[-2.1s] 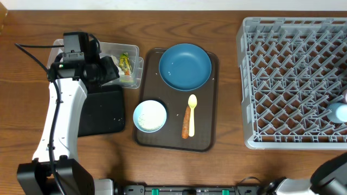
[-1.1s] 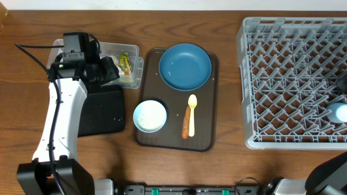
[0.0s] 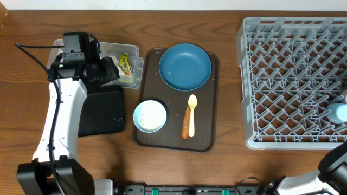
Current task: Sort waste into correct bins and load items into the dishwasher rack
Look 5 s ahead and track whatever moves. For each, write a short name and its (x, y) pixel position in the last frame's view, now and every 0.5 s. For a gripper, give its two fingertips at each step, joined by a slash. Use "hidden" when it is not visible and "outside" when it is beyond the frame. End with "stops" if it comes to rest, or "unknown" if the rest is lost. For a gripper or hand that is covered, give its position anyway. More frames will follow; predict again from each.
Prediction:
right gripper: outside outside (339, 91)/(345, 81) (338, 98)/(344, 88) (337, 106)/(344, 95) (337, 108)/(344, 98) (340, 104)/(345, 95) (331, 87)/(336, 76) (273, 64)/(275, 49) (214, 66)/(221, 58) (201, 70)/(212, 68)

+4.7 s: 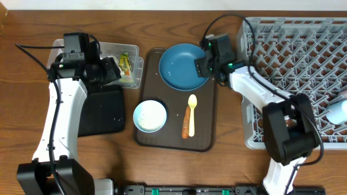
dark blue plate: (185, 67) (185, 67) (185, 67) (186, 68) (196, 62) (249, 35) (325, 21) (346, 43) (345, 46) (339, 50) (335, 53)
right gripper: (198, 70)/(209, 67) (203, 70)/(214, 68) (205, 72)/(215, 71) (206, 73)/(212, 72) (217, 63)/(222, 63) (268, 43)/(273, 43) (329, 37)/(333, 37) (339, 52)/(344, 52) (340, 56)/(345, 56) (327, 51)/(332, 50) (319, 50)/(328, 47)

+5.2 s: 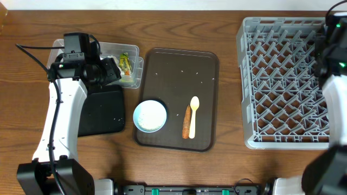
dark blue plate: (333, 54) (317, 60) stops
yellow spoon: (194, 116) (194, 116) (194, 116) (194, 116) (194, 116) (194, 116) (196, 116) (197, 114) (198, 113) (197, 111) (209, 92)
right gripper: (318, 51)/(329, 46) (269, 60)/(282, 57) (212, 86)/(225, 84) (188, 106)/(200, 104) (190, 110)/(201, 108) (190, 111)/(199, 110) (191, 112)/(199, 110) (193, 111)/(199, 109) (194, 110)/(199, 109) (195, 108)/(199, 107) (207, 89)/(210, 89)

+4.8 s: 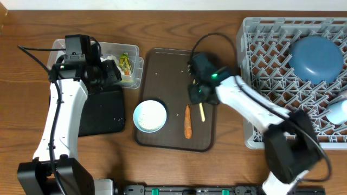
yellow spoon: (200, 101) (223, 78) (265, 81) (257, 94) (253, 86) stops
orange carrot: (188, 122) (188, 122) (188, 122) (188, 122) (188, 122) (188, 122) (188, 122) (188, 122) (187, 122) (187, 124) (178, 115)
left gripper: (112, 63)/(117, 78) (112, 63)/(117, 78) (112, 63)/(117, 78) (112, 63)/(117, 78) (115, 65)/(122, 79) (144, 85)/(156, 91) (169, 109)/(184, 115) (176, 118)/(191, 124) (179, 122)/(193, 127) (181, 122)/(191, 126) (175, 114)/(182, 116)
right gripper: (197, 98)/(201, 97) (221, 76)/(225, 76) (262, 77)/(266, 77) (255, 86)/(259, 86) (254, 80)/(265, 81) (253, 75)/(265, 76) stops

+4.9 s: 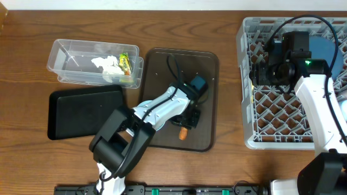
orange carrot: (186, 123) (148, 82) (113, 57) (102, 54) (96, 65) (84, 79) (73, 96) (65, 114) (68, 122) stops
left gripper: (182, 122)/(190, 124) (144, 84)/(152, 82) (111, 62)/(119, 58) (100, 59)/(107, 55) (94, 70)/(101, 65) (84, 84)/(91, 79) (73, 101)/(79, 95) (65, 119)/(69, 111) (65, 125)/(73, 116) (77, 102)/(88, 91) (127, 96)/(142, 96)

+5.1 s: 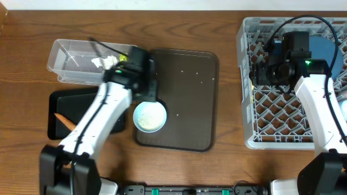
light blue bowl: (150, 116) (150, 116) (149, 116) (147, 113) (140, 105) (134, 96) (112, 96) (94, 95) (96, 93) stops
white rice: (150, 118) (150, 118) (150, 118) (147, 115) (141, 107) (134, 99) (110, 100) (92, 101) (96, 107) (99, 112) (101, 114)
left gripper: (139, 96)/(154, 99) (152, 106)/(167, 110) (161, 114)/(171, 118) (159, 114)/(164, 116) (154, 106)/(159, 108) (149, 99)/(153, 100) (121, 93)/(125, 92) (99, 88)/(102, 86) stops

